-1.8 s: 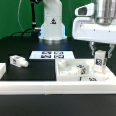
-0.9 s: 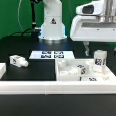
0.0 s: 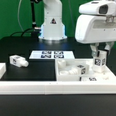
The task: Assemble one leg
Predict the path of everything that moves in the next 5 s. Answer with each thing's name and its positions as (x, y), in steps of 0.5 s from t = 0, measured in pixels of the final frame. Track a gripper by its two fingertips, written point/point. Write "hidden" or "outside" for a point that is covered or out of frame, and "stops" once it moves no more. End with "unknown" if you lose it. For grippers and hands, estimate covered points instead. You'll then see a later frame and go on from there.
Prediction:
gripper: (97, 56)/(104, 55) (97, 56)/(105, 55) (97, 55)/(107, 56) (97, 55)/(105, 57) (93, 55)/(111, 58) (91, 56)/(112, 57) (94, 58)/(109, 57) (98, 57)/(105, 57) (98, 57)/(106, 57) (96, 57)/(105, 58) (97, 57)/(105, 58)

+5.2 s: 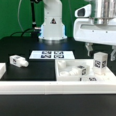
gripper: (94, 56)/(108, 59) (90, 56)/(111, 58) (90, 57)/(109, 57) (93, 57)/(106, 55) (97, 56)/(103, 56) (97, 56)/(106, 56) (98, 55)/(107, 57) (95, 55)/(107, 57) (91, 55)/(112, 57) (91, 56)/(112, 57) (94, 59)/(110, 58)

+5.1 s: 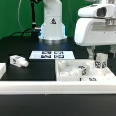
white table leg with tags: (100, 65) (100, 65) (100, 65) (100, 65) (100, 65) (100, 65) (100, 65) (100, 65) (100, 65) (99, 65) (96, 65)
white square tabletop: (83, 71) (82, 71) (82, 71) (83, 71) (83, 71) (83, 71) (83, 71) (83, 71) (83, 71) (82, 70) (79, 70)
white table leg with tags: (81, 71) (80, 71) (80, 71) (81, 71) (81, 71) (81, 71) (81, 71) (81, 71) (81, 71) (80, 70) (78, 70)
white table leg with tags: (94, 81) (94, 81) (94, 81) (94, 81) (94, 81) (94, 81) (94, 81) (94, 81) (94, 81) (94, 81) (91, 81)
gripper: (94, 59)/(109, 58) (98, 59)/(106, 58) (97, 58)/(106, 58) (96, 58)/(105, 60) (96, 58)/(104, 60) (94, 57)/(108, 60) (91, 56)/(112, 59) (91, 58)/(111, 58) (93, 59)/(107, 58) (96, 59)/(104, 59) (92, 59)/(102, 60)

